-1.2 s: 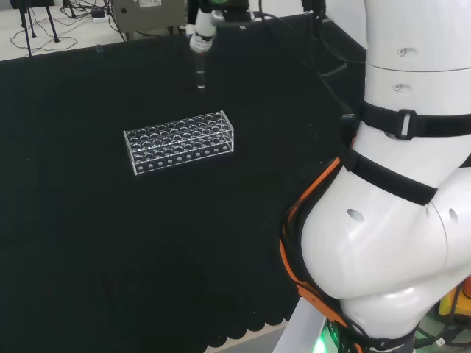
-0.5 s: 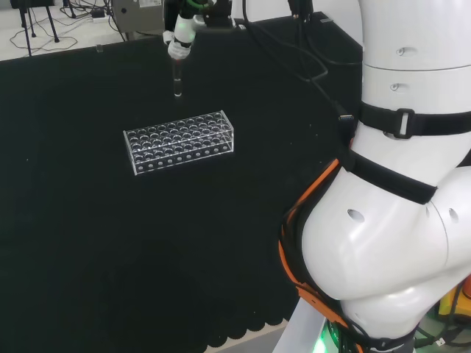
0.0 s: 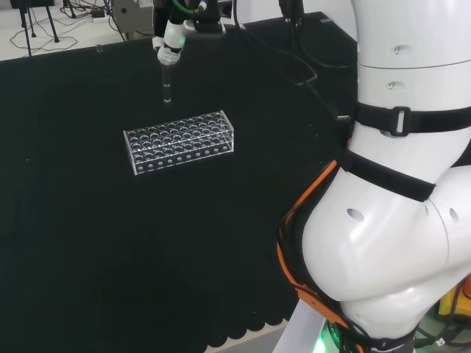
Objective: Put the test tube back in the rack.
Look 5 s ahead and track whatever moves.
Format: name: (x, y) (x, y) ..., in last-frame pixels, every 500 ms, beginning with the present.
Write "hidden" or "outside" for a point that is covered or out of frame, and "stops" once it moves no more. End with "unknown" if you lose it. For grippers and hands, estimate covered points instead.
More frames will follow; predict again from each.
clear glass test tube: (167, 81) (156, 84) (146, 87) (137, 96) (131, 100) (128, 104) (125, 108) (128, 113) (133, 113) (131, 113) (127, 114)
robot's hand: (171, 53) (159, 56) (148, 59) (140, 66) (133, 72) (130, 75) (127, 79) (127, 83) (138, 86) (132, 82) (129, 85)

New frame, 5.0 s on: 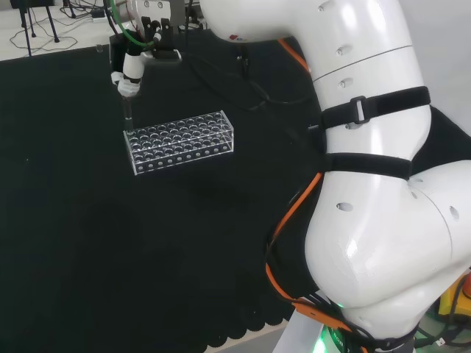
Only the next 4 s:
clear glass test tube: (127, 114) (130, 116) (130, 119) (129, 122) (130, 128) (131, 130) (131, 136) stops
robot's hand: (129, 85) (131, 88) (131, 92) (130, 93) (129, 98) (134, 104) (131, 111) (129, 114) (124, 107)

